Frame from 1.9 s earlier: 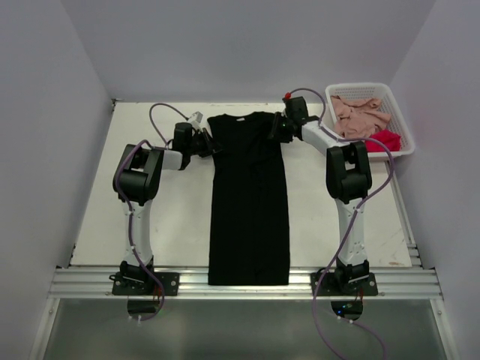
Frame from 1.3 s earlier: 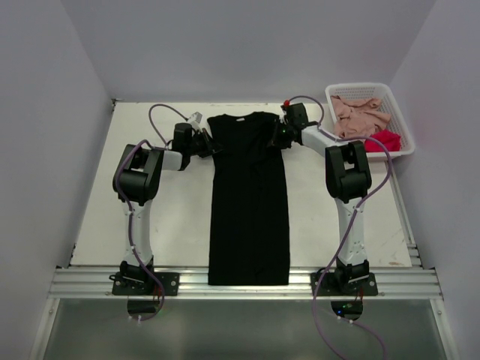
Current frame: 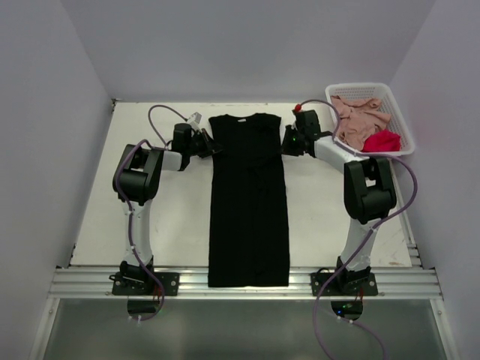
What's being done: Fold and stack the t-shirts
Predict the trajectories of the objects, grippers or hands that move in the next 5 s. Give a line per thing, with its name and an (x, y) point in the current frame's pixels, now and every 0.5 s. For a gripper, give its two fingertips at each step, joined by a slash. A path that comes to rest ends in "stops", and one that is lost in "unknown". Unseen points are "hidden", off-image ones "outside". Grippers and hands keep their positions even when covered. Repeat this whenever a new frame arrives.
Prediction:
robot's left gripper: (222, 148)/(222, 148) (222, 148)/(222, 148) (222, 148)/(222, 148) (231, 112)/(243, 112) (236, 123)/(248, 123) (238, 121)/(250, 121) (245, 125)/(255, 126) (251, 132)/(258, 135) (280, 135)/(285, 139) (273, 142)/(279, 143) (267, 143)/(277, 145)
robot's right gripper: (279, 152)/(282, 152) (266, 124)/(266, 124) (268, 131)/(268, 131) (273, 140)/(273, 140) (252, 185)/(252, 185) (253, 195)/(253, 195) (258, 211)/(258, 211) (266, 161)/(268, 161) (283, 177)/(285, 177) (288, 181)/(288, 181) (288, 183)/(289, 183)

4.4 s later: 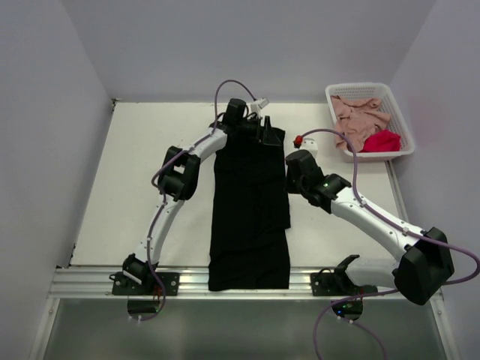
black t-shirt: (250, 210) (250, 210) (250, 210) (250, 210) (250, 210) (250, 210) (249, 208) (248, 201) (246, 191) (244, 181) (244, 178)
robot's left gripper: (273, 142)/(280, 144) (268, 144)/(277, 146) (268, 141)/(271, 141) (270, 134)/(270, 134) (242, 157)/(242, 157) (228, 178)/(228, 178) (229, 177)/(229, 177) (227, 158)/(227, 158) (221, 144)/(221, 144) (201, 126)/(222, 125) (194, 223)/(215, 224)
robot's right gripper: (288, 181)/(288, 181) (288, 183)/(289, 183) (290, 183)/(290, 183) (293, 183)/(293, 183) (290, 189)/(290, 189) (278, 187)/(278, 187) (273, 183)/(273, 183) (271, 163)/(271, 163) (275, 148)/(275, 148) (283, 133)/(283, 133) (279, 205)/(295, 205)

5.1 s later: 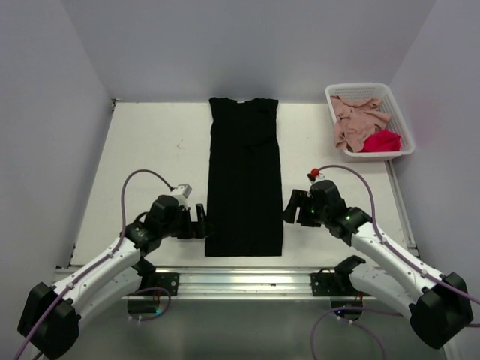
black t-shirt: (244, 178) (244, 178) (244, 178) (244, 178) (244, 178) (244, 178) (244, 178) (244, 178) (244, 175) (244, 164) (243, 158)
robot's left gripper: (193, 229)/(214, 229) (201, 245)/(220, 241) (209, 254)/(224, 249) (209, 256)/(225, 251) (212, 257)/(213, 257) (203, 253)/(220, 248) (210, 252)/(215, 250) (209, 251)/(209, 251) (212, 237)/(212, 237) (210, 214)/(210, 214) (207, 194)/(207, 194)
robot's right gripper: (281, 216)/(297, 218) (275, 235)/(286, 240) (279, 243)/(286, 248) (278, 247)/(284, 252) (278, 247)/(280, 249) (278, 248)/(280, 249) (277, 248)/(279, 249) (279, 246)/(279, 246) (274, 234)/(274, 234) (272, 212)/(272, 212) (276, 195)/(276, 195)

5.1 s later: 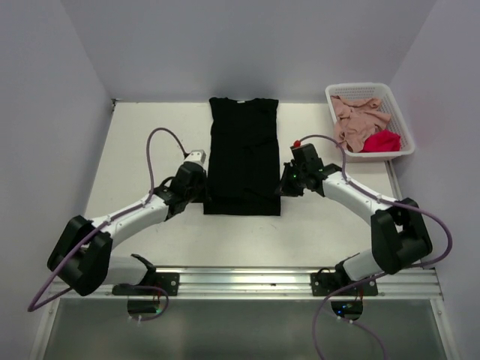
black t-shirt: (243, 157) (244, 155) (244, 151) (244, 147) stops
robot's left gripper: (209, 192)/(209, 192) (219, 175)/(219, 175) (218, 165)/(218, 165) (201, 122)/(223, 119) (216, 147)/(220, 147) (232, 155)/(232, 155) (229, 148)/(229, 148) (225, 140)/(225, 140) (230, 157)/(230, 157) (233, 148)/(233, 148) (230, 139)/(230, 139)
robot's right gripper: (275, 193)/(275, 193) (272, 183)/(272, 183) (273, 168)/(273, 168) (265, 138)/(286, 143) (275, 144)/(287, 146) (279, 152)/(279, 152) (281, 157)/(281, 157) (282, 162)/(282, 162) (282, 165)/(282, 165) stops

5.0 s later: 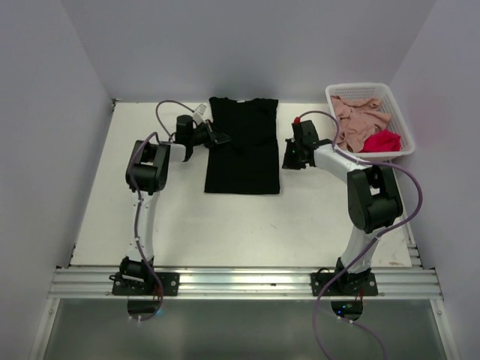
black t-shirt: (243, 147) (241, 148) (241, 148) (241, 148) (241, 148) (242, 149) (242, 156) (240, 172) (239, 177) stops
robot's left gripper: (230, 139)/(230, 139) (201, 120)/(212, 118) (203, 179)/(218, 177) (202, 190)/(217, 189) (209, 193)/(222, 192) (215, 193)/(215, 193) (214, 201)/(214, 201) (210, 221)/(210, 221) (201, 220)/(201, 220) (200, 208)/(200, 208) (199, 177)/(199, 177)
robot's right gripper: (283, 166)/(283, 166) (285, 170)/(285, 170) (275, 182)/(290, 185) (271, 185)/(282, 188) (270, 189)/(279, 192) (275, 194)/(275, 194) (278, 200)/(278, 200) (282, 206)/(282, 206) (286, 220)/(287, 220) (282, 202)/(283, 202) (274, 169)/(275, 169)

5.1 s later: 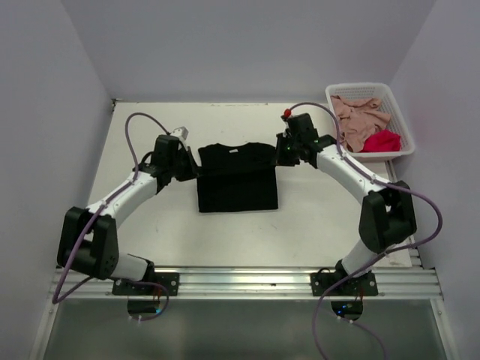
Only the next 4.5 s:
black t-shirt: (237, 178) (236, 153) (238, 140) (239, 132) (239, 132) (240, 139) (243, 158) (248, 182) stops
robot's left gripper: (201, 172)/(201, 172) (206, 142)/(206, 142) (175, 108)/(193, 99) (190, 124)/(207, 119) (226, 132)/(227, 132) (227, 149)/(227, 149) (223, 187)/(223, 187) (214, 216)/(214, 216) (221, 181)/(235, 181) (230, 173)/(237, 173)
robot's right gripper: (273, 163)/(273, 163) (271, 136)/(271, 136) (269, 120)/(288, 125) (274, 109)/(280, 110) (256, 131)/(256, 131) (258, 144)/(258, 144) (267, 174)/(267, 174) (271, 204)/(271, 204) (273, 180)/(278, 180) (278, 184)/(278, 184)

